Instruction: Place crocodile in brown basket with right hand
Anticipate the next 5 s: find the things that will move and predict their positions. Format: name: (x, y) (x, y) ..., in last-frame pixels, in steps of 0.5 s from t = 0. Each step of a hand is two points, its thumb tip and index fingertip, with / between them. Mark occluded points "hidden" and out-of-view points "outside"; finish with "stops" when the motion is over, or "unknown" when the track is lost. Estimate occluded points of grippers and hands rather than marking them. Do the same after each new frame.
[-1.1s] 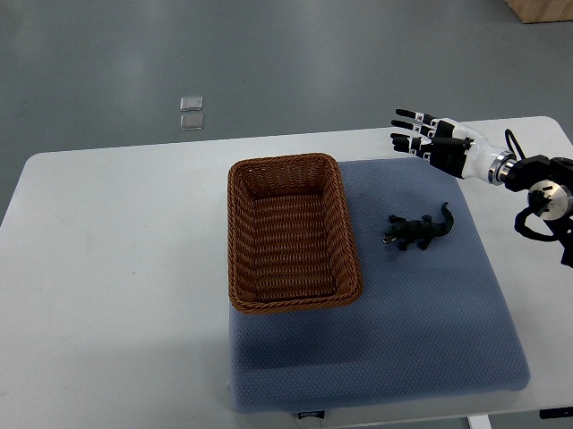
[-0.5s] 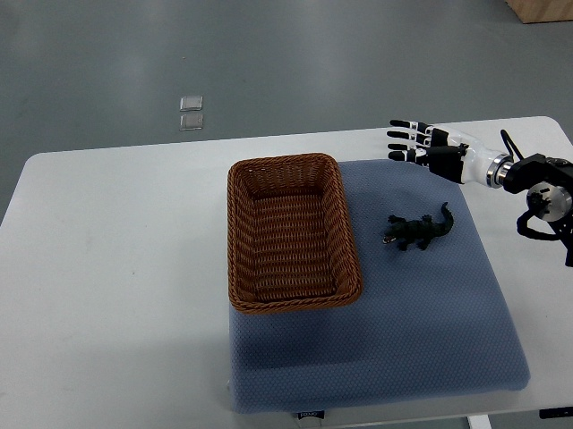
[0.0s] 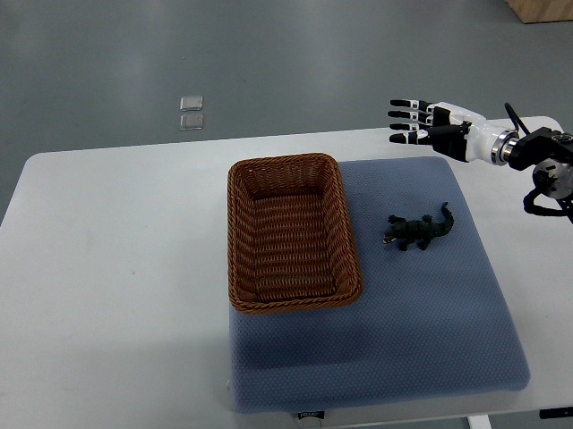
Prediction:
right robot hand: (417, 137)/(390, 102) (434, 122)/(407, 86) (406, 159)/(374, 111) (378, 196)/(341, 136) (412, 222)/(359, 175) (437, 236)/(373, 203) (440, 240)/(379, 213) (435, 243)/(381, 219) (431, 245)/(384, 225) (430, 243)/(384, 223) (431, 239)/(384, 220)

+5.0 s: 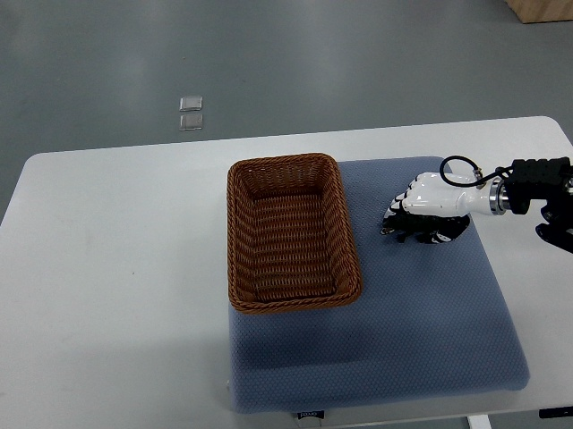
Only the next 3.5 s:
dark toy crocodile: (418, 223) (415, 206) (390, 181) (345, 181) (296, 197) (271, 205) (261, 206) (252, 207)
right robot hand: (431, 240)/(384, 220) (428, 222)/(382, 201) (404, 197)/(361, 173) (362, 197)/(316, 171) (318, 214)/(263, 191) (316, 196)/(265, 172) (343, 155)/(305, 127) (370, 114)/(345, 82)

